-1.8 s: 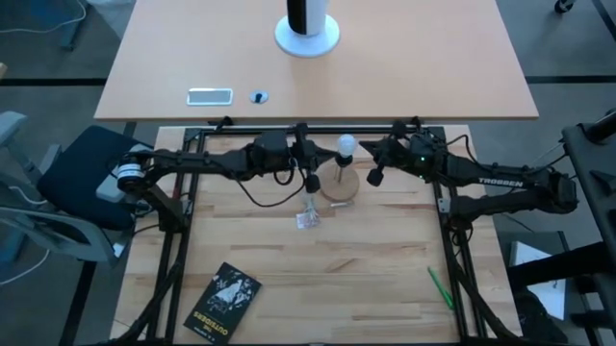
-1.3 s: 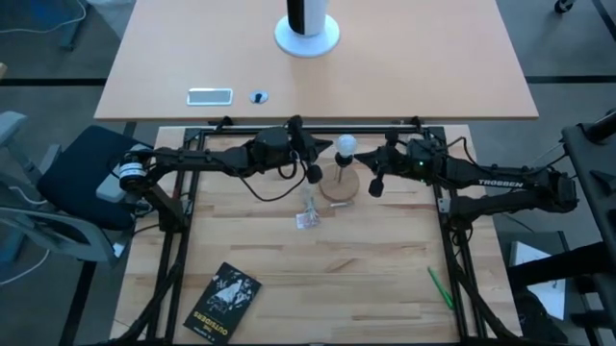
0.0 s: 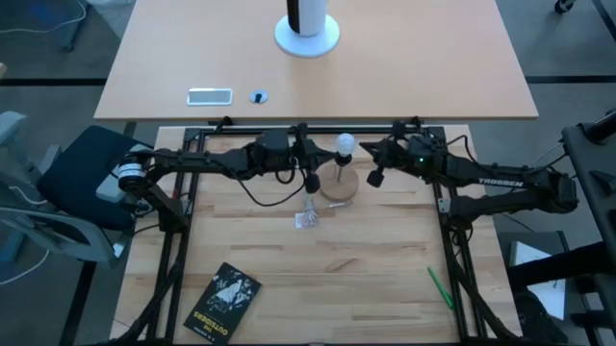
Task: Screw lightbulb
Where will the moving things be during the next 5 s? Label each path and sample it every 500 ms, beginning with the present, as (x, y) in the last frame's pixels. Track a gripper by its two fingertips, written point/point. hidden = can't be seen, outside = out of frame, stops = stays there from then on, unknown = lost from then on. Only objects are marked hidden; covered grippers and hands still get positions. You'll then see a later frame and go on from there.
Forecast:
robot's right gripper: (360, 144)/(360, 144) (355, 150)/(355, 150) (358, 143)/(358, 143) (354, 149)/(354, 149) (360, 145)/(360, 145) (355, 144)/(355, 144) (356, 151)/(356, 151) (358, 144)/(358, 144) (355, 153)/(355, 153) (358, 145)/(358, 145) (354, 155)/(354, 155)

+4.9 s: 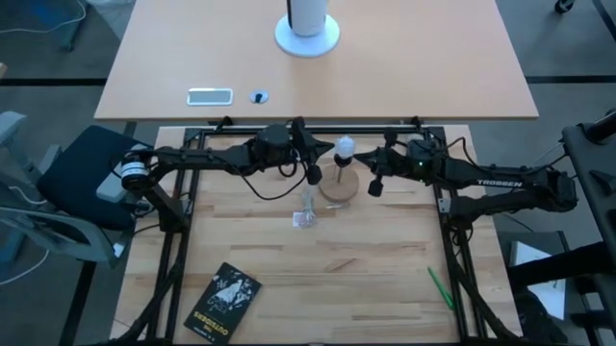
bundled power cord with white tag: (306, 210) (306, 210) (306, 210) (306, 210) (305, 210) (304, 210) (304, 210) (303, 210) (302, 210) (293, 203) (288, 202)
robot's right gripper: (353, 156)/(353, 156) (359, 146)/(359, 146) (355, 154)/(355, 154) (360, 146)/(360, 146) (355, 153)/(355, 153) (359, 143)/(359, 143) (350, 154)/(350, 154) (356, 144)/(356, 144) stops

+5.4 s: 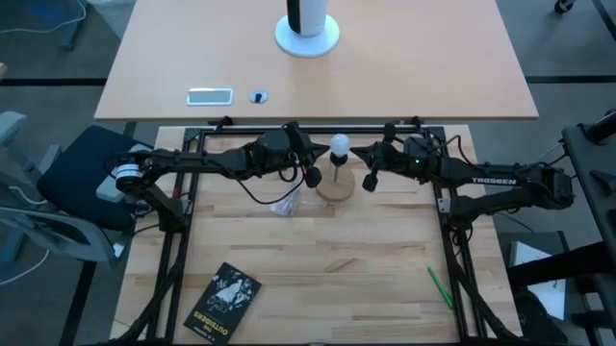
bundled power cord with white tag: (287, 202) (287, 202) (285, 201) (282, 199) (282, 199) (282, 199) (282, 199) (281, 198) (277, 195) (274, 190) (273, 185)

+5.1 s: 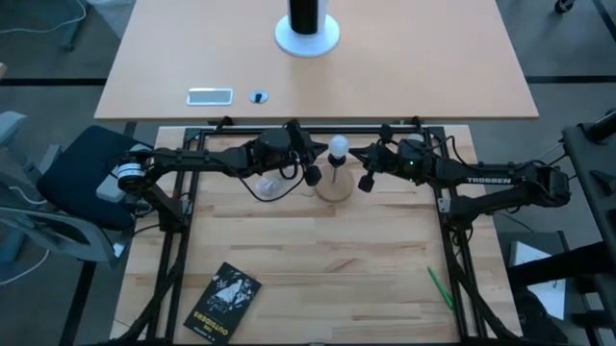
robot's left gripper: (329, 147)/(329, 147) (321, 149)/(321, 149) (278, 161)/(278, 161) (248, 170)/(248, 170) (244, 177)/(244, 177) (252, 182)/(252, 182) (256, 186)/(256, 186) (259, 190)/(259, 190) (249, 170)/(249, 170) (257, 148)/(257, 148) (315, 126)/(315, 126)
robot's right gripper: (348, 151)/(348, 151) (359, 154)/(359, 154) (380, 160)/(380, 160) (397, 171)/(397, 171) (388, 186)/(388, 186) (388, 183)/(388, 183) (388, 183)/(388, 183) (388, 181)/(388, 181) (391, 178)/(391, 178) (394, 171)/(394, 171) (366, 156)/(366, 156)

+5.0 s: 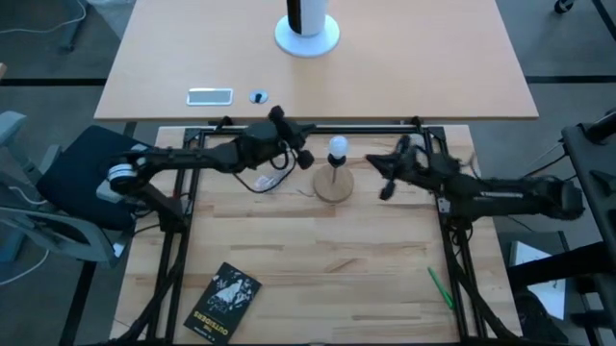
robot's left gripper: (315, 126)/(315, 126) (324, 139)/(324, 139) (326, 149)/(326, 149) (327, 160)/(327, 160) (320, 139)/(320, 139) (323, 150)/(323, 150) (314, 133)/(314, 133) (321, 147)/(321, 147) (321, 137)/(321, 137) (319, 149)/(319, 149) (323, 138)/(323, 138)
robot's right gripper: (366, 156)/(366, 156) (340, 150)/(340, 150) (339, 151)/(339, 151) (340, 150)/(340, 150) (345, 152)/(345, 152) (344, 145)/(344, 145) (344, 152)/(344, 152) (344, 143)/(344, 143) stops

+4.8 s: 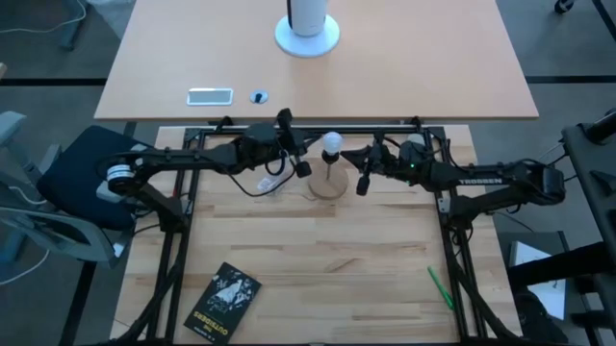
bundled power cord with white tag: (273, 182) (275, 185) (277, 185) (286, 192) (295, 200) (296, 200) (297, 201) (300, 203) (308, 207) stops
robot's left gripper: (321, 136)/(321, 136) (321, 150)/(321, 151) (323, 139)/(323, 139) (328, 153)/(328, 153) (324, 136)/(324, 136) (330, 144)/(330, 144) (331, 149)/(331, 149) (330, 141)/(330, 141) (321, 140)/(321, 140) (326, 143)/(326, 143) (329, 152)/(329, 152)
robot's right gripper: (342, 152)/(342, 152) (350, 143)/(350, 143) (343, 150)/(343, 150) (345, 144)/(345, 144) (352, 149)/(352, 149) (347, 145)/(347, 145) (351, 148)/(351, 148) (348, 148)/(348, 148) (352, 147)/(352, 147) (346, 149)/(346, 149) (347, 145)/(347, 145)

